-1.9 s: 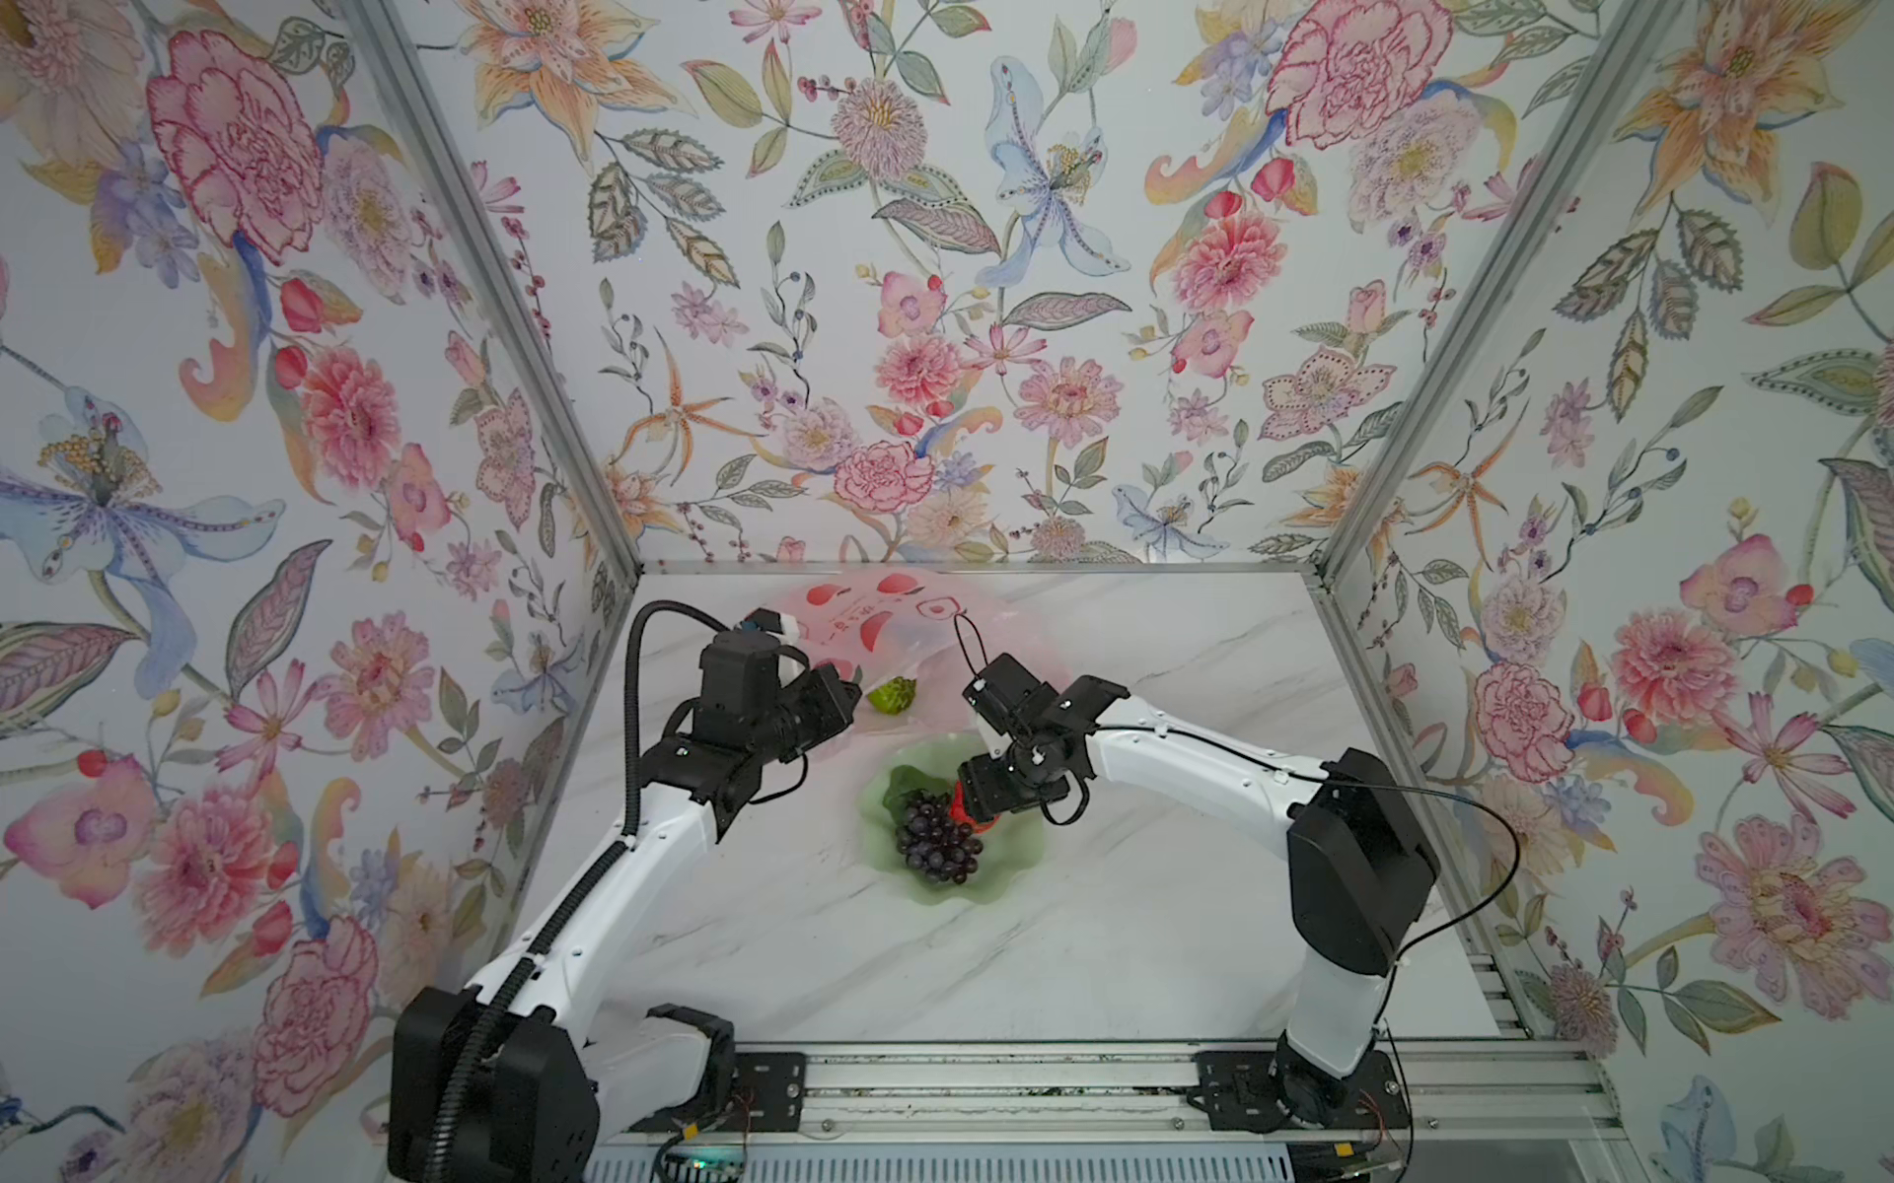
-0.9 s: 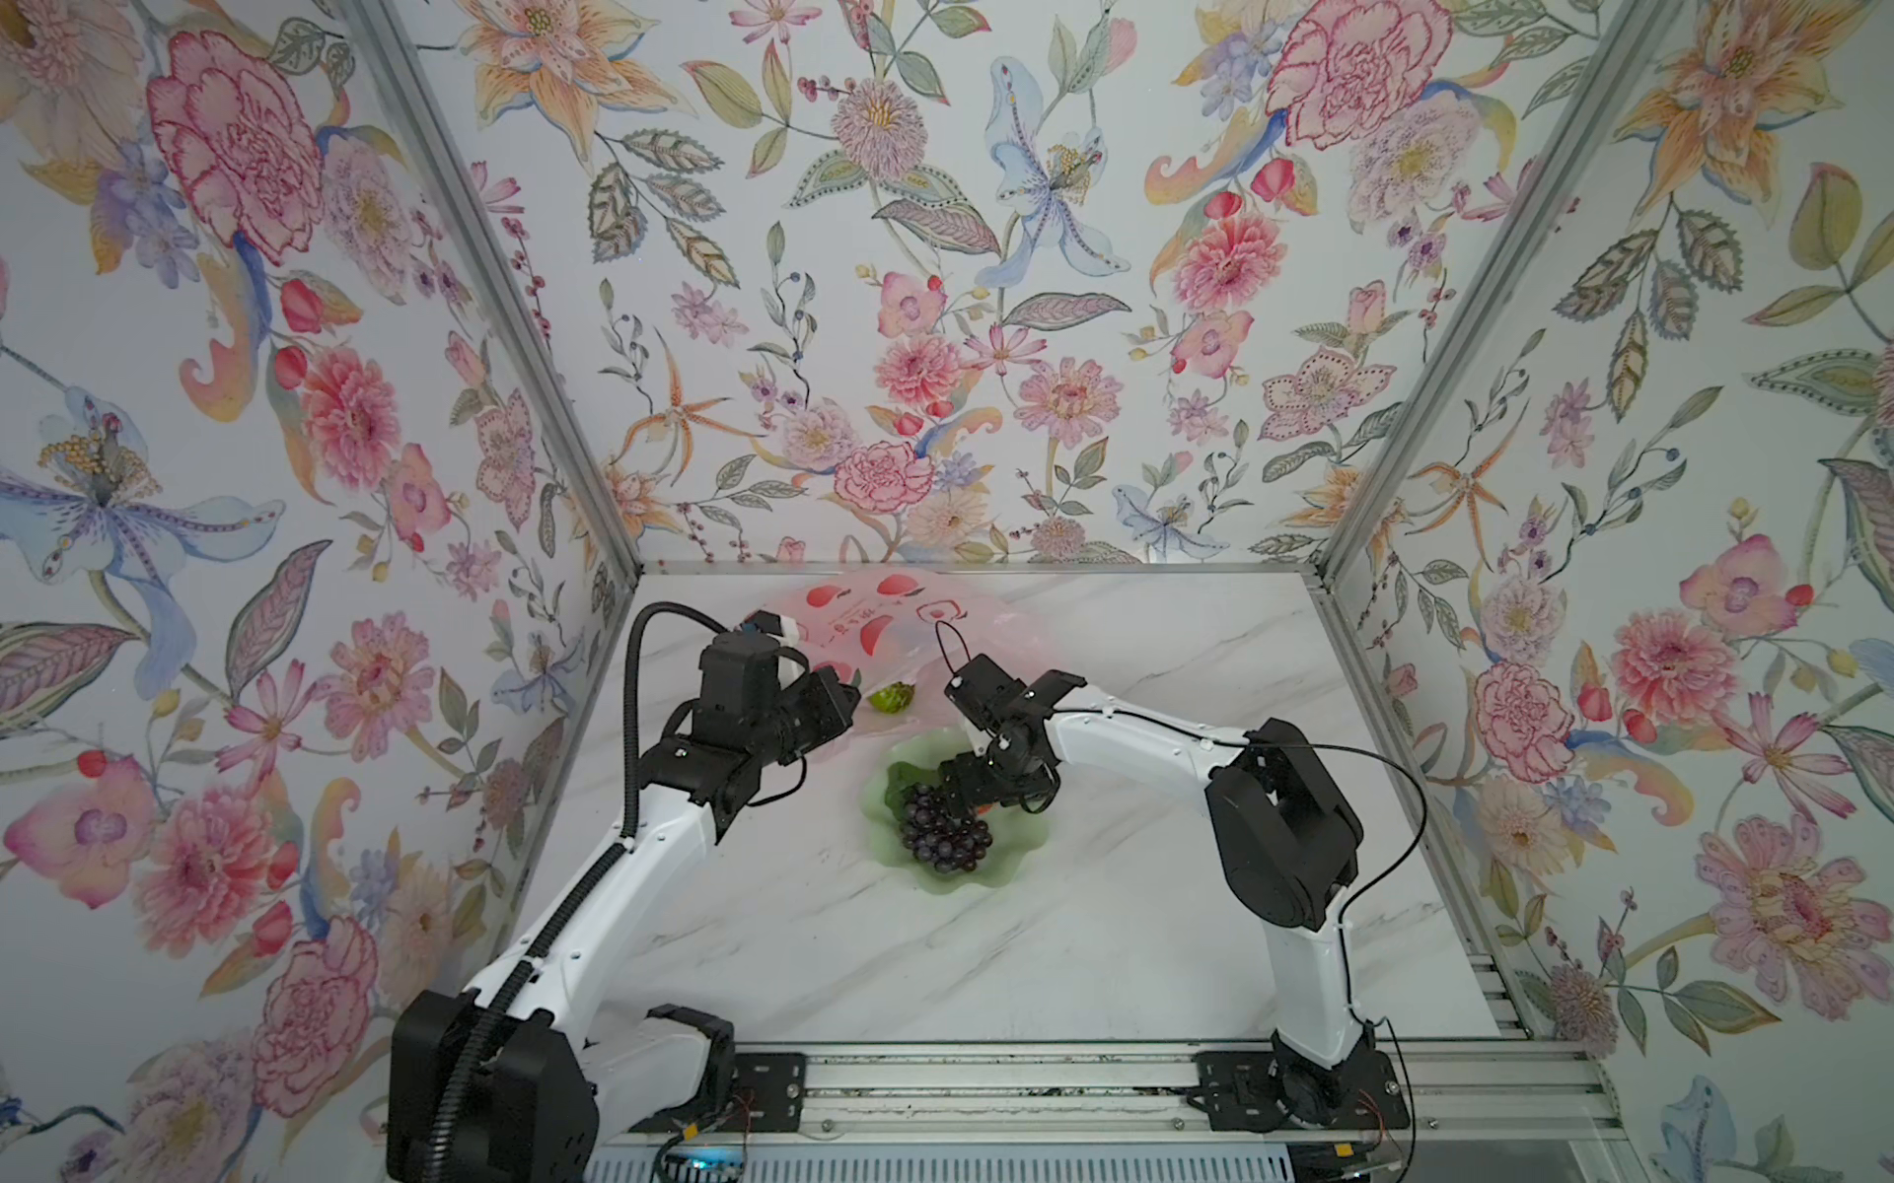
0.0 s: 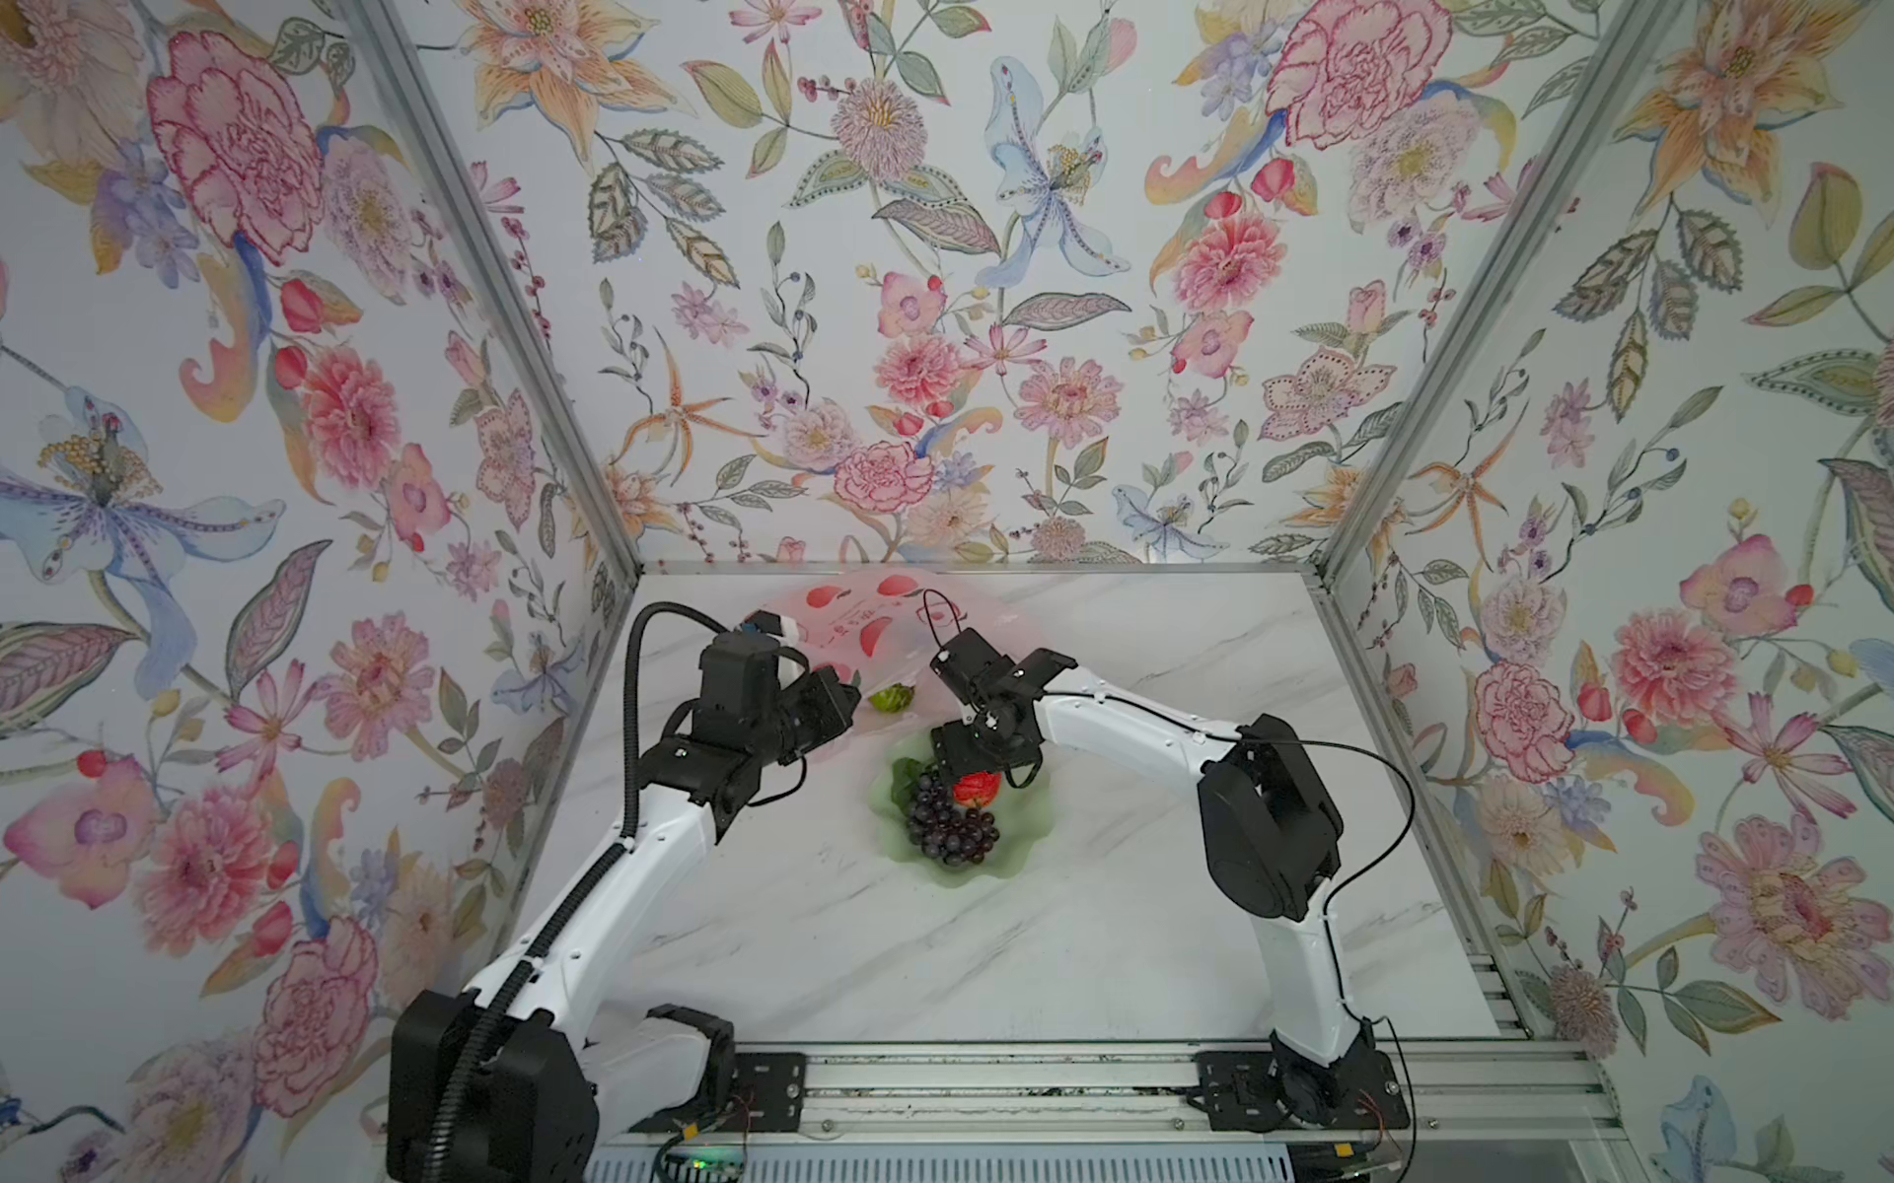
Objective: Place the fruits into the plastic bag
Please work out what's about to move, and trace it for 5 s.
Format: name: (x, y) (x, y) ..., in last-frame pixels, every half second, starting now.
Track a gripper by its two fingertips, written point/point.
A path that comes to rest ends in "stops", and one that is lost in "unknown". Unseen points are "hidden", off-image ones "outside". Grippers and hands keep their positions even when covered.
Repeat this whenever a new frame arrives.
red apple: (977, 784) (980, 784) (994, 746) (1009, 707) (962, 677) (953, 680) (967, 661) (962, 652) (953, 689) (953, 662) (946, 667)
robot's right gripper: (944, 770)/(1000, 757) (952, 780)/(998, 769) (964, 750)/(1008, 742) (992, 684)/(1030, 700) (954, 655)/(981, 682) (946, 657)/(970, 686) (964, 625)/(996, 641) (938, 653)/(973, 661) (933, 676)/(963, 690) (923, 636)/(951, 655) (944, 640)/(979, 664)

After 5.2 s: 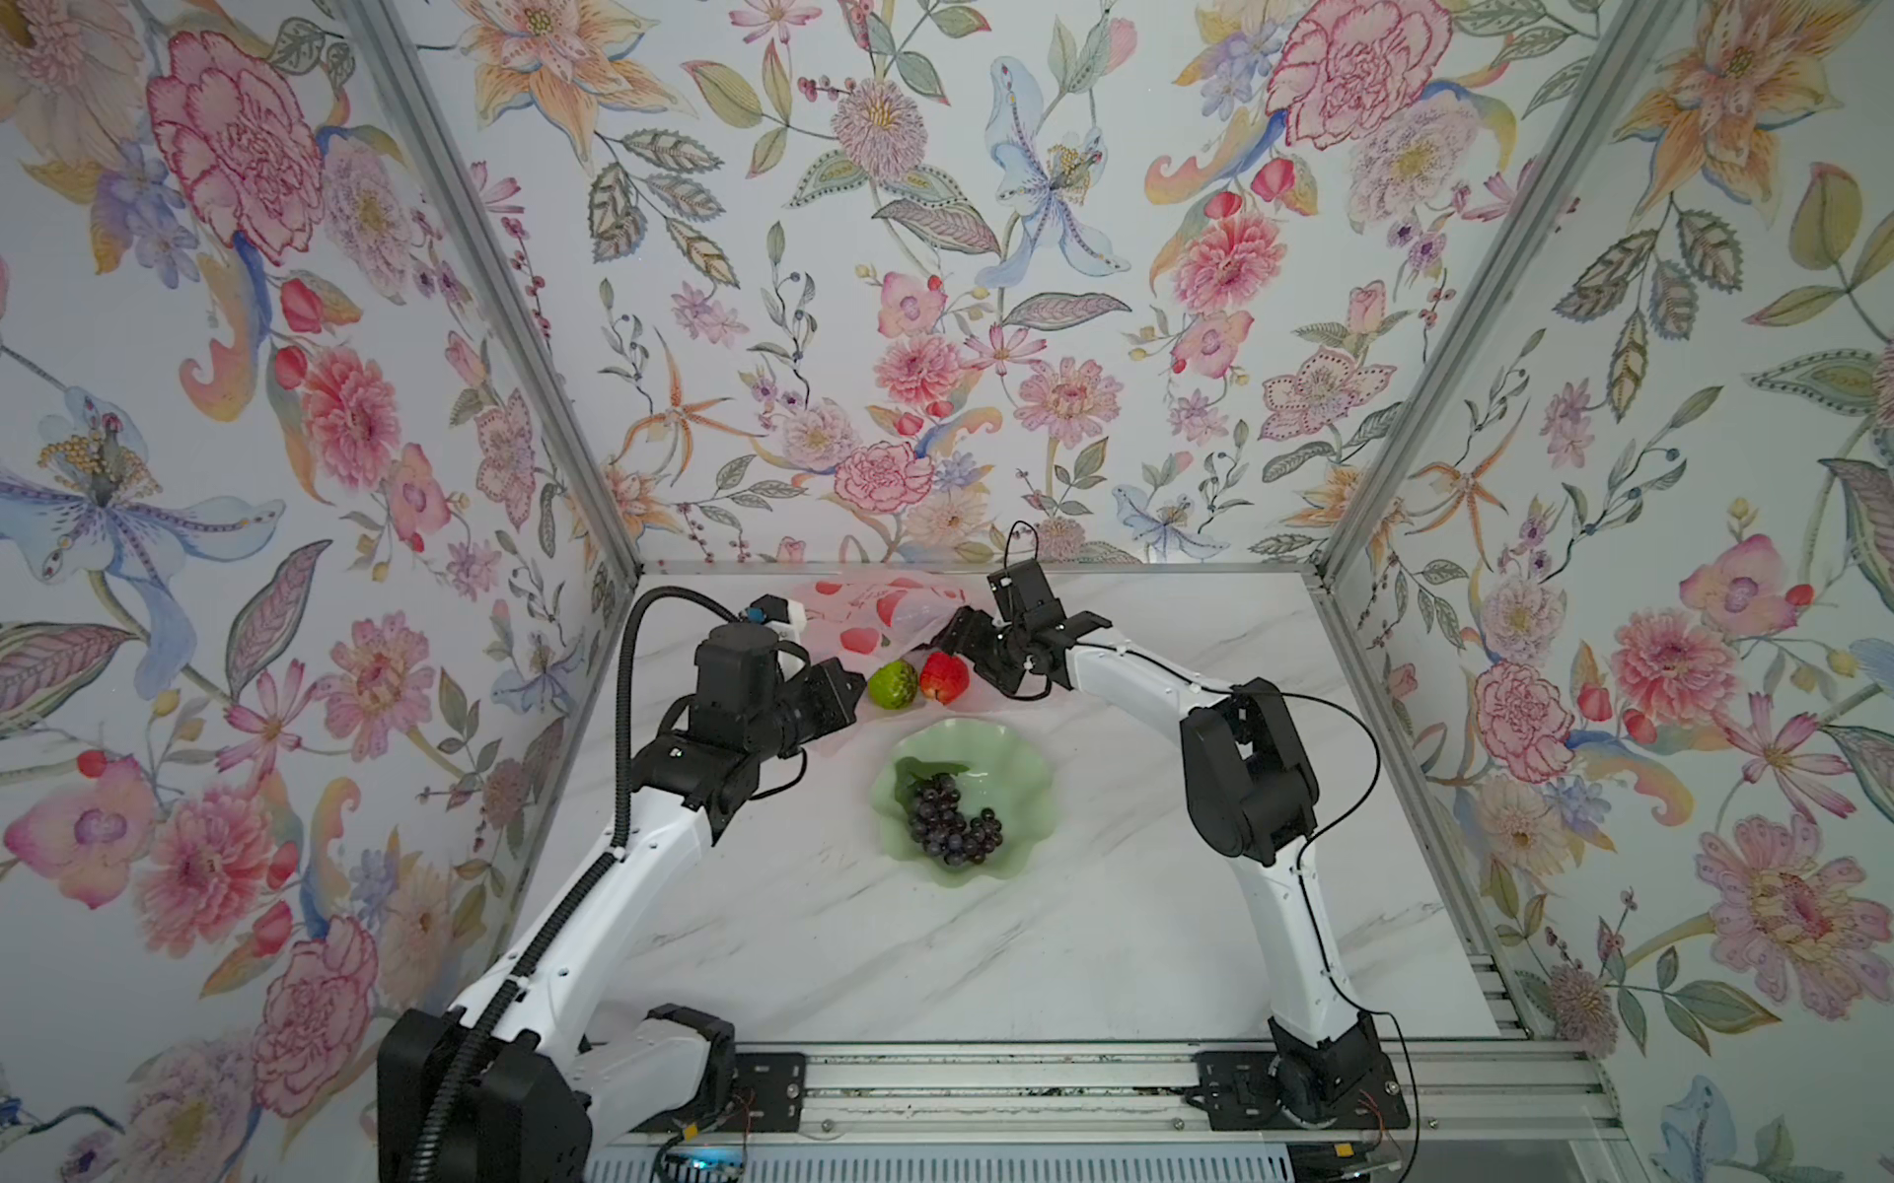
dark grape bunch: (947, 819) (947, 819) (947, 819) (948, 819) (951, 819) (957, 817) (974, 810) (973, 780) (968, 733) (965, 642) (955, 636)
robot's left gripper: (864, 681)/(865, 681) (864, 678)/(865, 678) (865, 677)/(866, 677) (865, 677)/(867, 677) (865, 678)/(866, 678) (865, 680)/(866, 680) (863, 678)/(865, 678) (863, 672)/(864, 672) (873, 652)/(874, 651) stops
robot's right gripper: (936, 640)/(977, 668) (933, 628)/(978, 654) (923, 711)/(978, 715) (896, 813)/(952, 798) (915, 832)/(971, 813) (919, 822)/(965, 808) (938, 805)/(962, 806) (934, 771)/(948, 779) (945, 712)/(955, 721) (947, 616)/(955, 625) (934, 612)/(942, 620)

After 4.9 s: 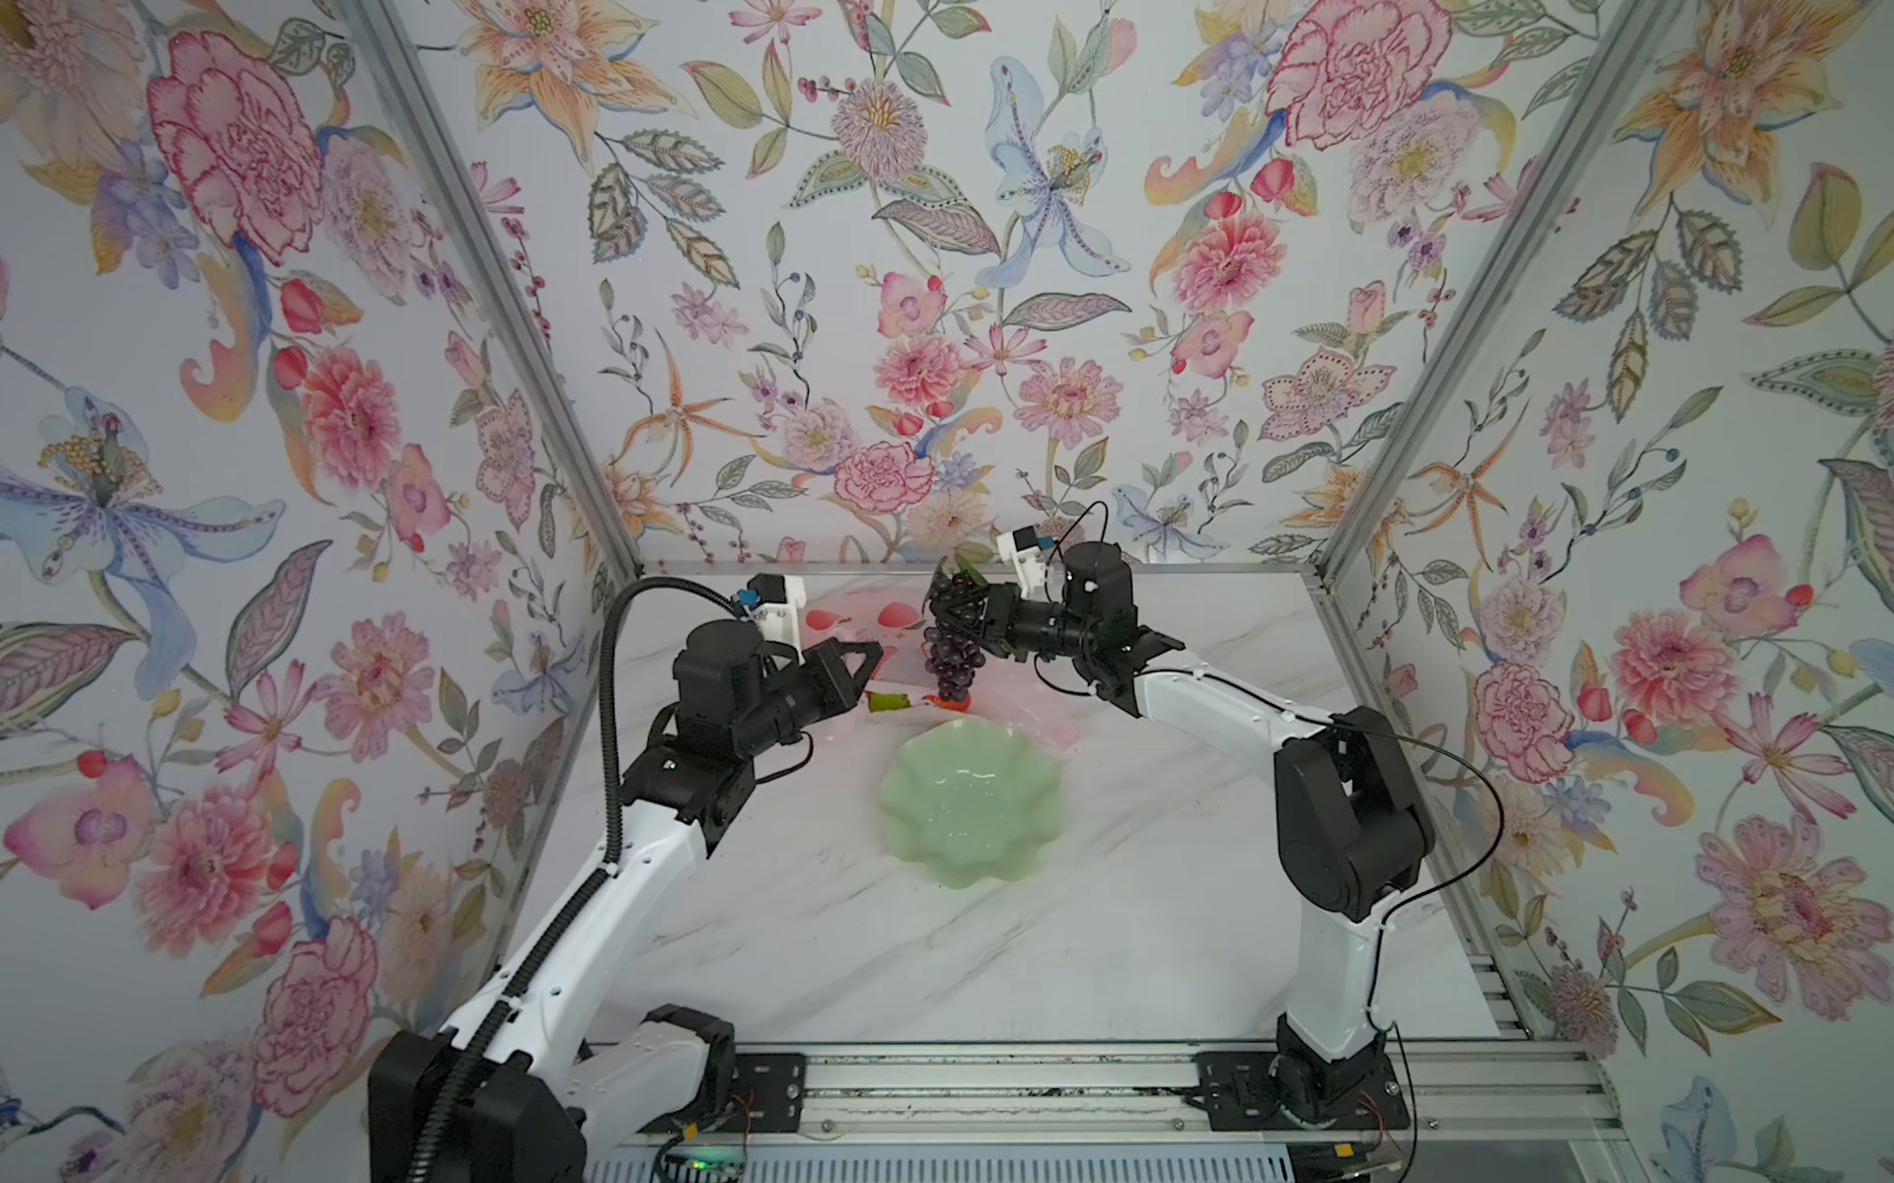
pink plastic bag: (929, 662) (929, 662) (926, 660) (926, 660) (914, 660) (904, 657) (894, 655) (888, 657) stops
red apple: (944, 698) (947, 695) (950, 695) (947, 695) hidden hidden hidden hidden (876, 660) hidden hidden
dark grape bunch: (956, 633) (950, 648) (926, 657) (950, 651) (938, 683) (928, 680) (918, 676) (926, 677) (926, 662) (879, 680) (883, 665)
robot's left gripper: (878, 648)/(879, 648) (880, 613)/(881, 612) (885, 593)/(886, 592) (895, 589)/(895, 588) (894, 589)/(895, 588) (876, 569)/(877, 568) (893, 561)/(893, 559) (862, 589)/(863, 588) (859, 585)/(860, 584) (869, 560)/(869, 559) (887, 578)/(888, 577)
robot's right gripper: (935, 609)/(943, 617) (933, 626)/(940, 632) (901, 648)/(908, 651) (928, 635)/(942, 635) (912, 689)/(926, 677) (890, 714)/(903, 693) (855, 689)/(866, 671) (906, 677)/(919, 666) (909, 670)/(921, 660) (846, 680)/(855, 664) (874, 595)/(888, 593)

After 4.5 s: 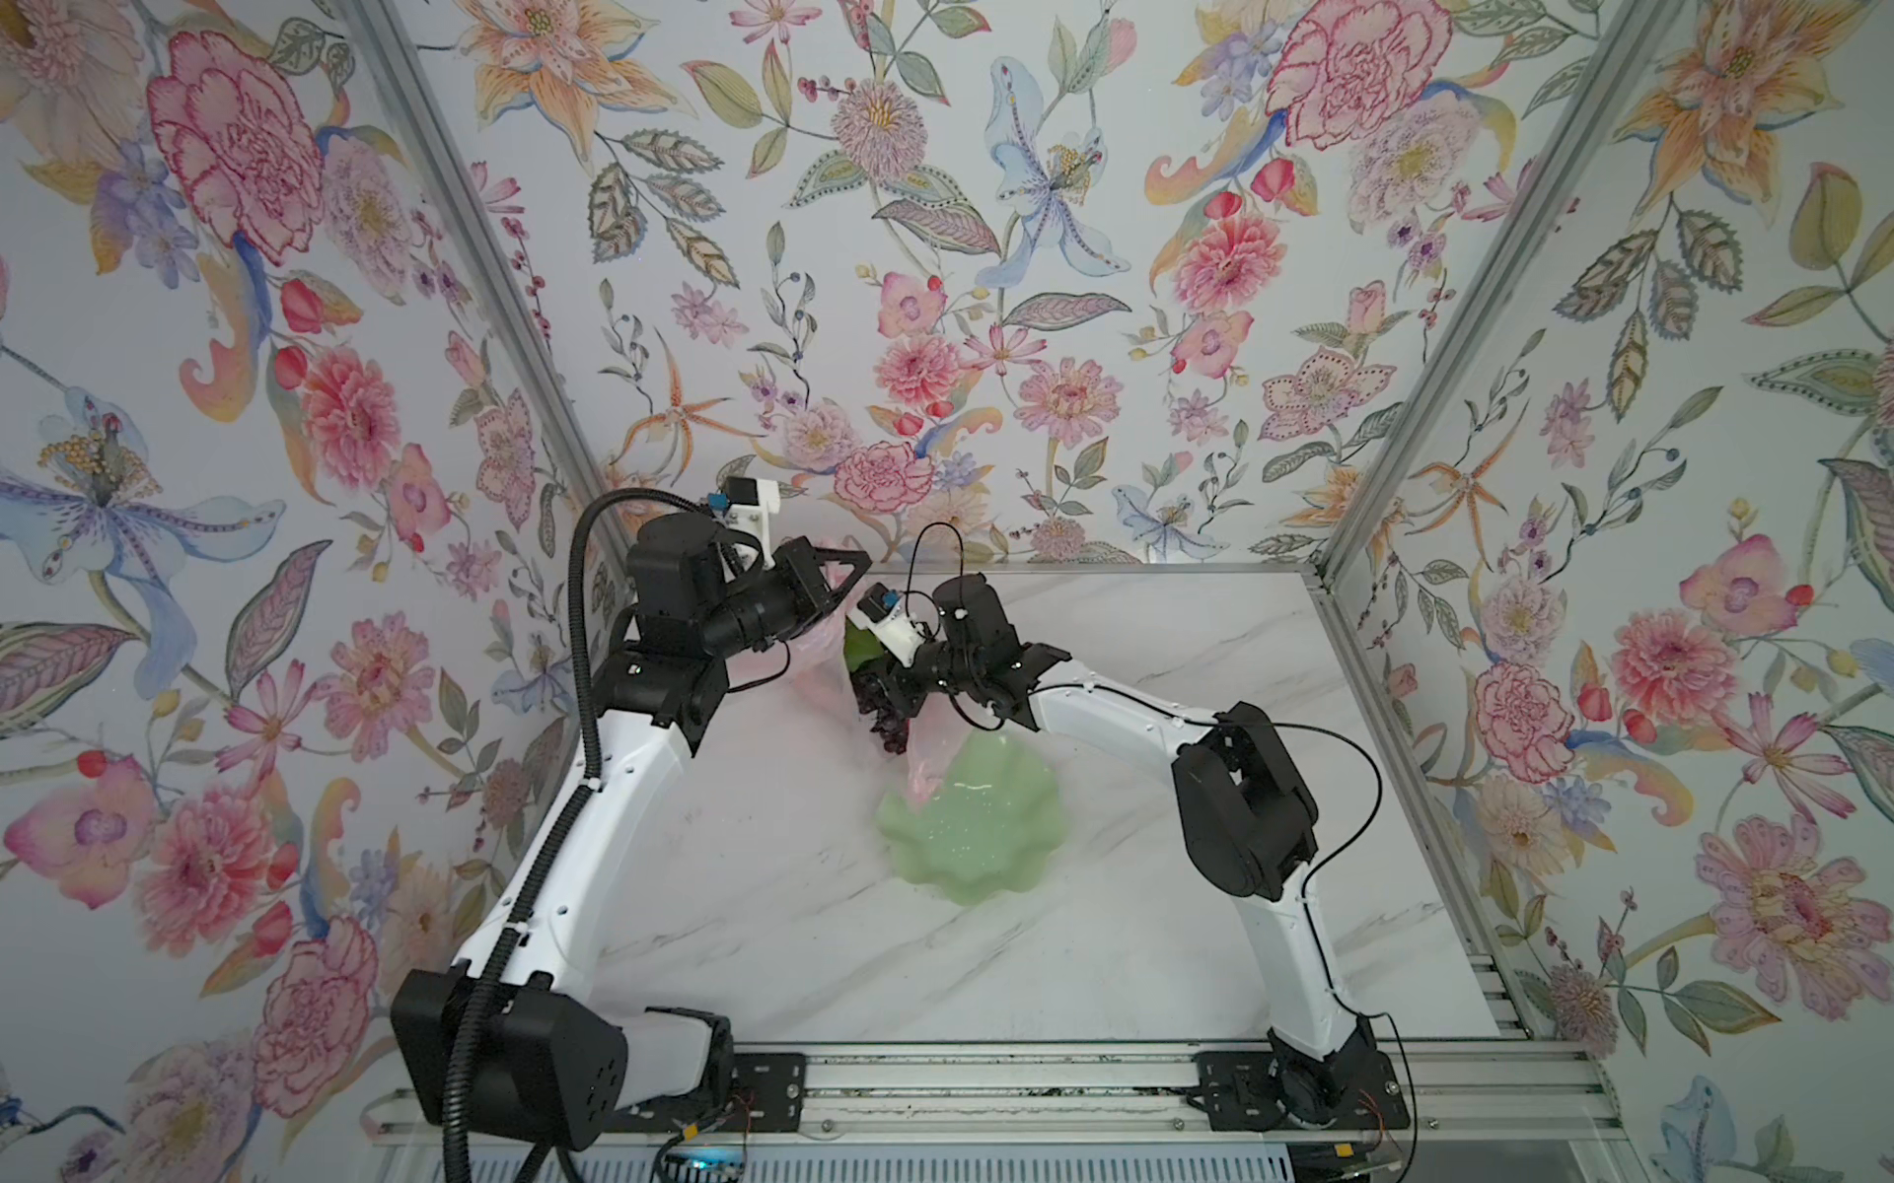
pink plastic bag: (879, 662) (876, 656) (873, 649) (868, 654) (857, 661) (849, 673) (840, 692) (841, 698) (846, 693) (844, 694) (830, 707)
red apple: hidden hidden (920, 668) hidden (867, 704) (867, 713) hidden hidden (861, 713) (863, 706) hidden
dark grape bunch: (879, 680) (883, 665) (887, 650) (869, 665) (852, 686) (844, 699) (846, 716) stops
robot's left gripper: (869, 560)/(869, 559) (887, 578)/(888, 577) (888, 621)/(889, 621) (870, 629)/(871, 628) (822, 642)/(823, 641) (801, 668)/(802, 667) (792, 684)/(793, 683) (791, 684)/(792, 683) (787, 685)/(788, 684) (785, 686)/(786, 685) (760, 710)/(761, 709)
robot's right gripper: (846, 680)/(855, 665) (874, 595)/(888, 593) (862, 576)/(874, 584) (830, 622)/(859, 638) (845, 601)/(893, 622) (836, 644)/(889, 628) (830, 733)/(866, 687) (869, 727)/(886, 698) (892, 678)/(894, 677) (903, 598)/(944, 582) (850, 752)/(894, 698)

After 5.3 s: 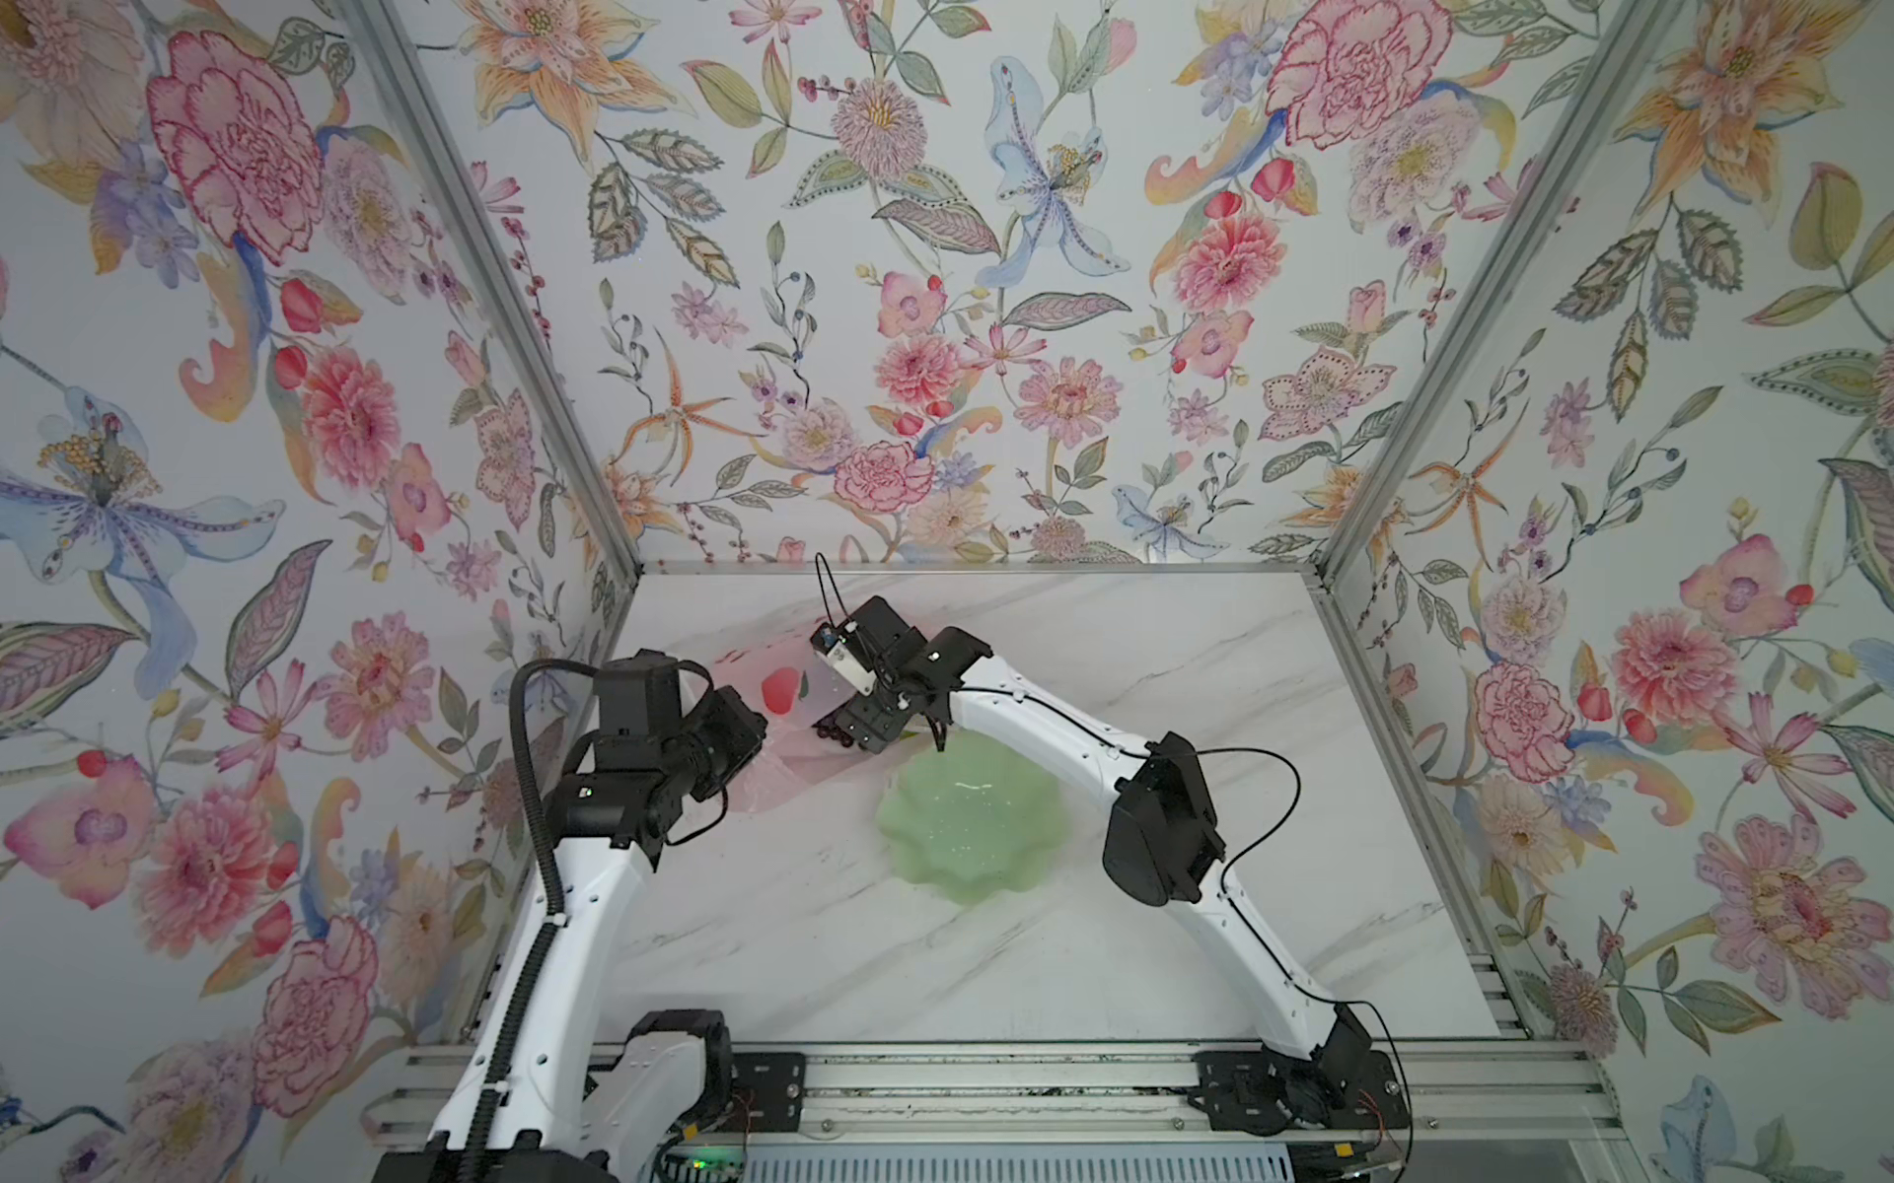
pink plastic bag: (823, 716) (823, 709) (828, 697) (852, 662) (877, 628) (941, 576) (951, 591) (946, 620) stops
red apple: hidden hidden (877, 709) (895, 707) (914, 704) (974, 649) (994, 661) (1003, 678) (1012, 648) stops
dark grape bunch: (849, 725) (851, 726) (853, 726) (858, 717) (863, 709) (930, 641) (956, 651) (970, 674) (988, 662) stops
green fruit: hidden hidden (906, 710) (922, 696) (938, 683) (996, 626) (991, 658) (974, 704) hidden hidden hidden
robot's left gripper: (761, 721)/(762, 719) (763, 724)/(765, 723) (763, 724)/(765, 723) (759, 604)/(760, 603) (782, 418)/(783, 417) (852, 459)/(854, 458) (846, 470)/(862, 455) (804, 497)/(854, 457) (714, 492)/(780, 449) (672, 622)/(748, 583) (622, 716)/(701, 675)
robot's right gripper: (857, 726)/(897, 674) (880, 708)/(900, 685) (914, 665)/(916, 665) (981, 449)/(982, 449) (1012, 405)/(1013, 405) (1025, 431)/(1026, 431) (1049, 474)/(1050, 475) (1052, 468)/(1106, 481) (1132, 495)/(1193, 512) (1160, 604)/(1228, 612) (1200, 651)/(1272, 662)

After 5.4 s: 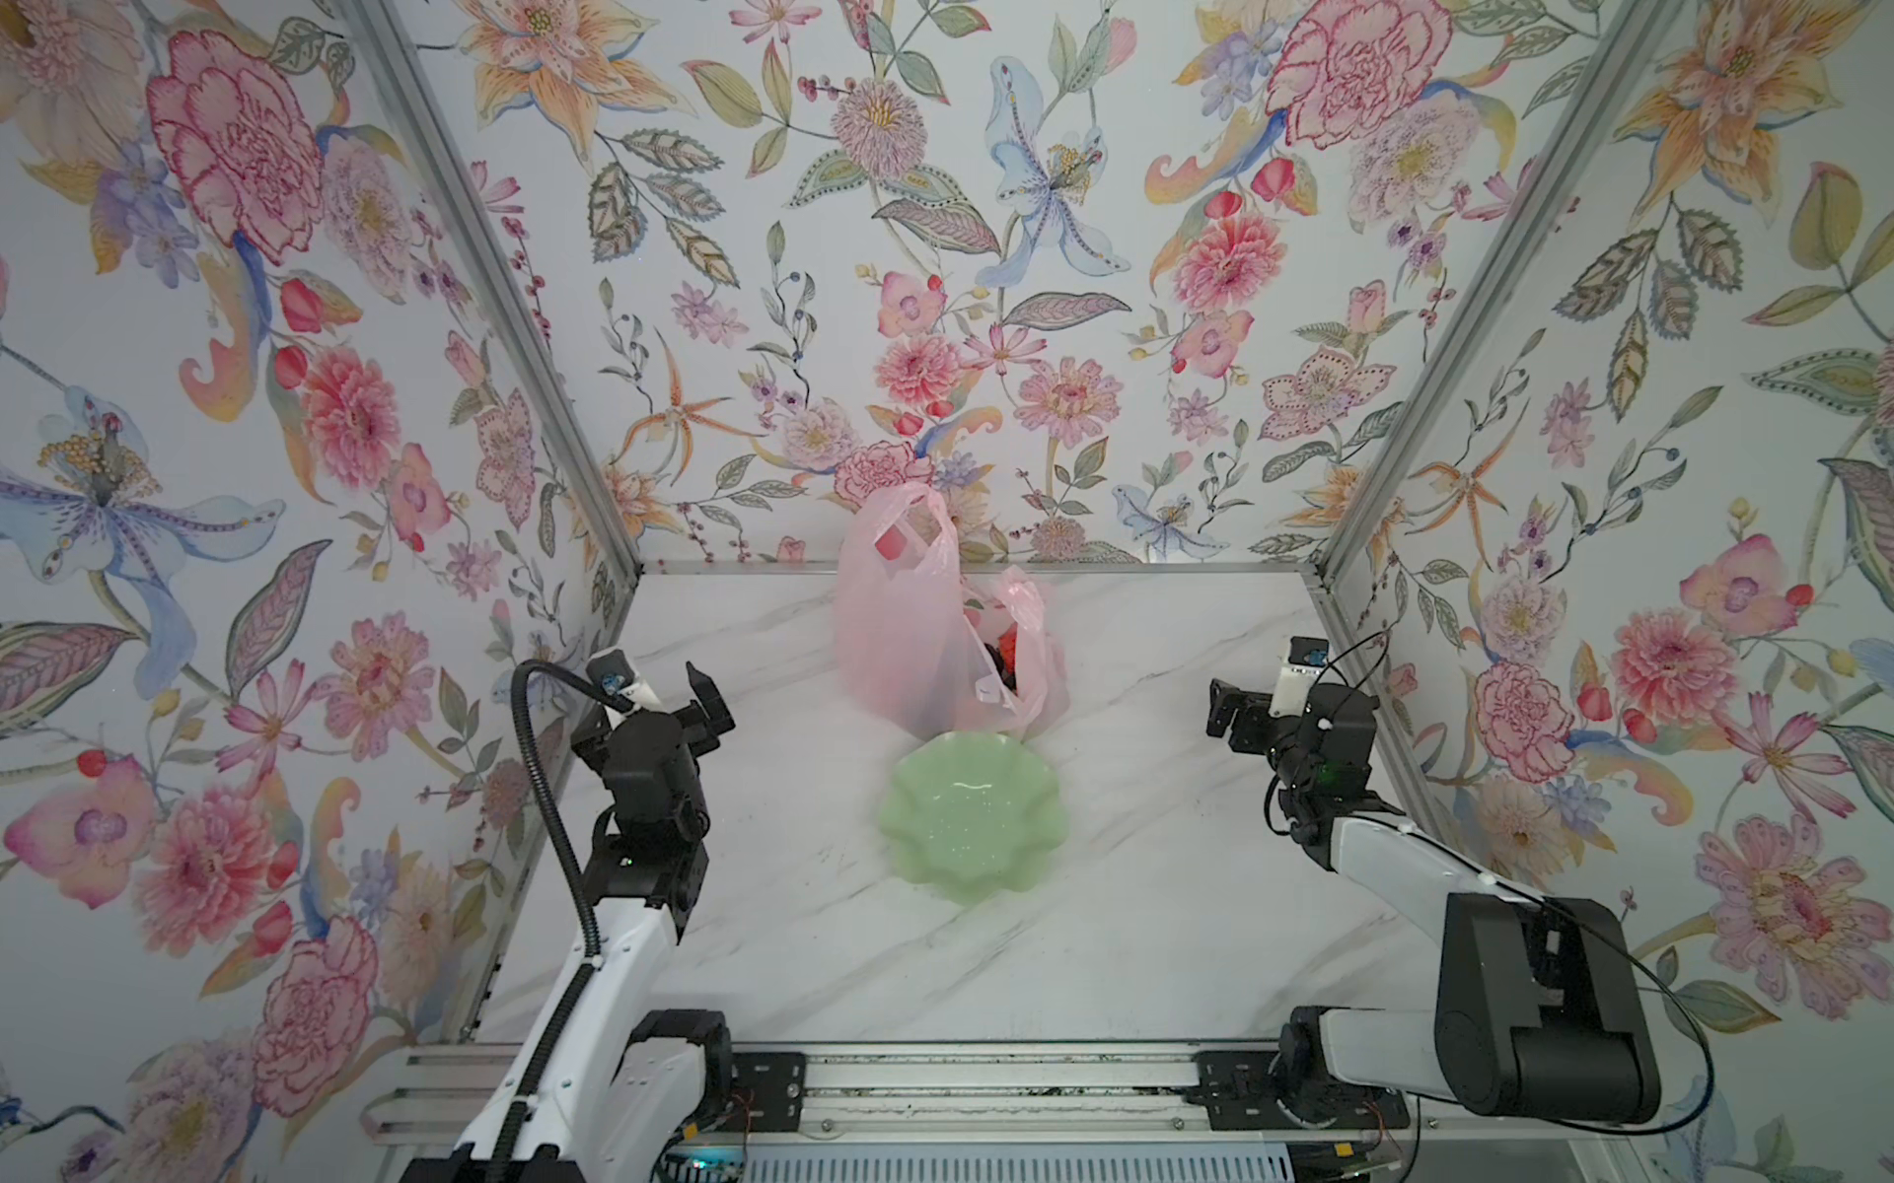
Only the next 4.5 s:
robot's left gripper: (606, 703)/(691, 667) (622, 706)/(706, 678) (639, 715)/(720, 694) (650, 709)/(729, 692) (670, 705)/(750, 698) (688, 718)/(766, 721) stops
robot's right gripper: (1214, 684)/(1285, 692) (1216, 706)/(1287, 710) (1214, 708)/(1285, 713) (1208, 712)/(1277, 715) (1199, 715)/(1267, 715) (1189, 718)/(1255, 713) (1187, 728)/(1253, 719) (1202, 746)/(1272, 739) (1199, 721)/(1269, 717) (1204, 725)/(1277, 725)

